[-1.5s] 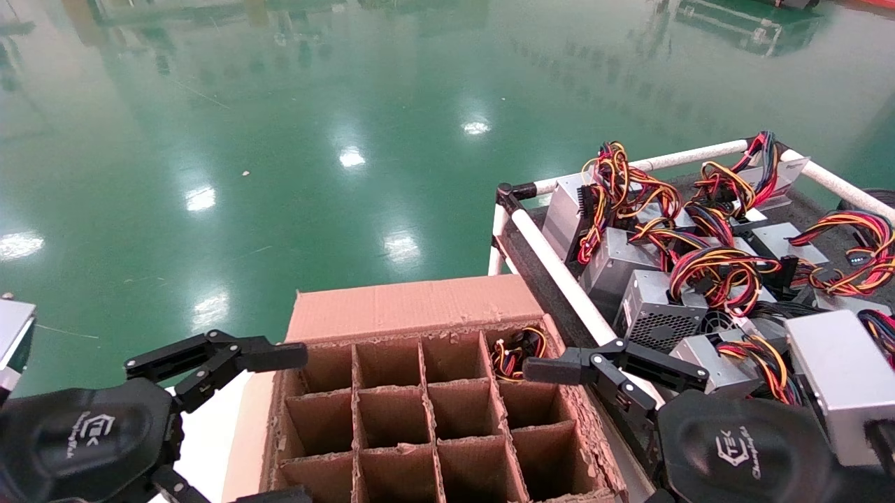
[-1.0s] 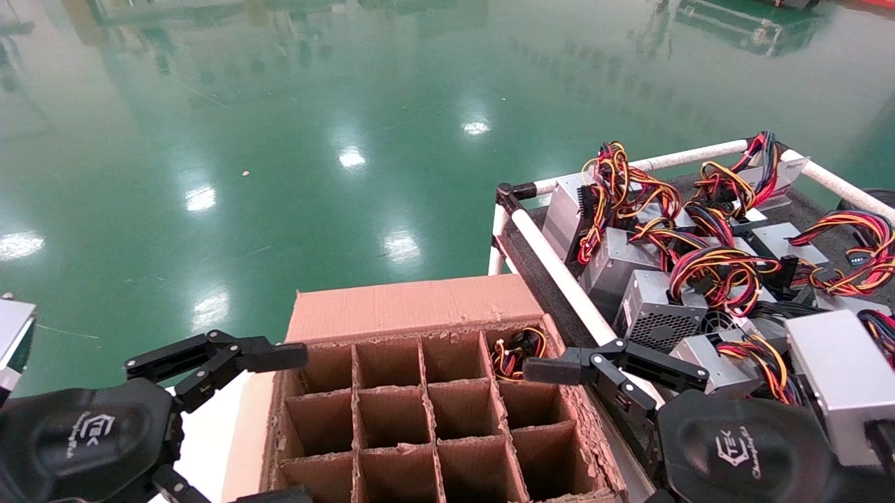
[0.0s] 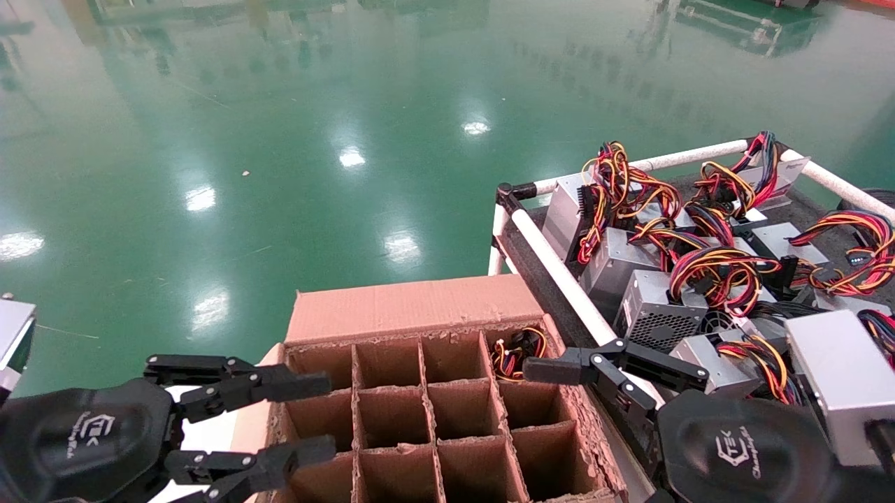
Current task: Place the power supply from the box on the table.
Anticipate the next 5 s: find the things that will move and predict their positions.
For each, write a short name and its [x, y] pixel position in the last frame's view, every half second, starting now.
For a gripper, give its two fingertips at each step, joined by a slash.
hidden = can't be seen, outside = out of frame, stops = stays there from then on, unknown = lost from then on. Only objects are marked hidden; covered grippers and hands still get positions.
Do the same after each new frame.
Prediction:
grey power supply with coloured cables: [517, 374] [517, 374] [517, 374] [517, 374] [517, 374] [517, 374] [517, 374] [517, 374] [518, 374] [518, 370] [524, 325]
robot's left gripper: [254, 451]/[257, 389] [261, 426]/[262, 408] [262, 421]/[262, 413] [260, 435]/[261, 401] [248, 464]/[252, 381] [233, 487]/[241, 369] stops
robot's right gripper: outside/[525, 406] outside/[525, 406] outside/[523, 405] [500, 456]/[523, 382] [506, 399]/[536, 350] [489, 379]/[521, 337] [491, 378]/[521, 341] [494, 373]/[514, 350] [498, 366]/[505, 358] [500, 341]/[502, 340] [522, 250]/[523, 249]

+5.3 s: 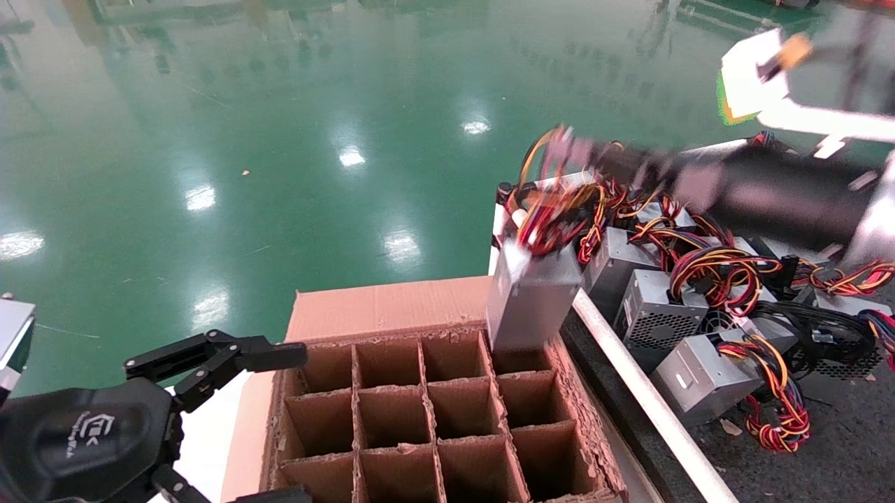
grey power supply with coloured cables: [536, 270] [678, 123] [823, 173] hidden hidden [894, 333] [885, 386] [861, 424] [845, 426] [828, 412] [819, 394]
robot's right gripper: [570, 148]/[572, 147] outside outside outside outside outside outside outside outside [886, 297]/[886, 298] [859, 312]/[860, 312]

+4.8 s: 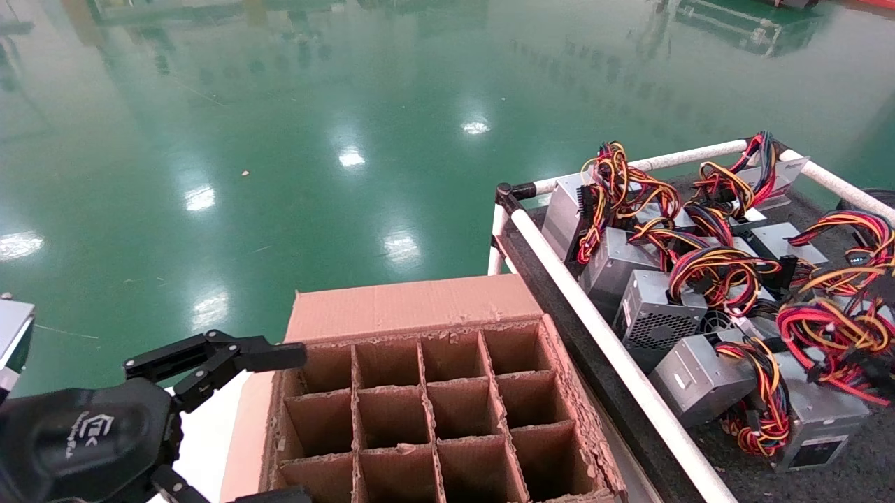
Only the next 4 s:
robot's right gripper: [866, 302]/[866, 302] [859, 319]/[860, 320] [837, 329]/[838, 330] [839, 329]/[843, 330] [848, 306]/[856, 309] [868, 272]/[875, 277] [817, 267]/[824, 262] [717, 305]/[725, 277] [632, 372]/[640, 311]

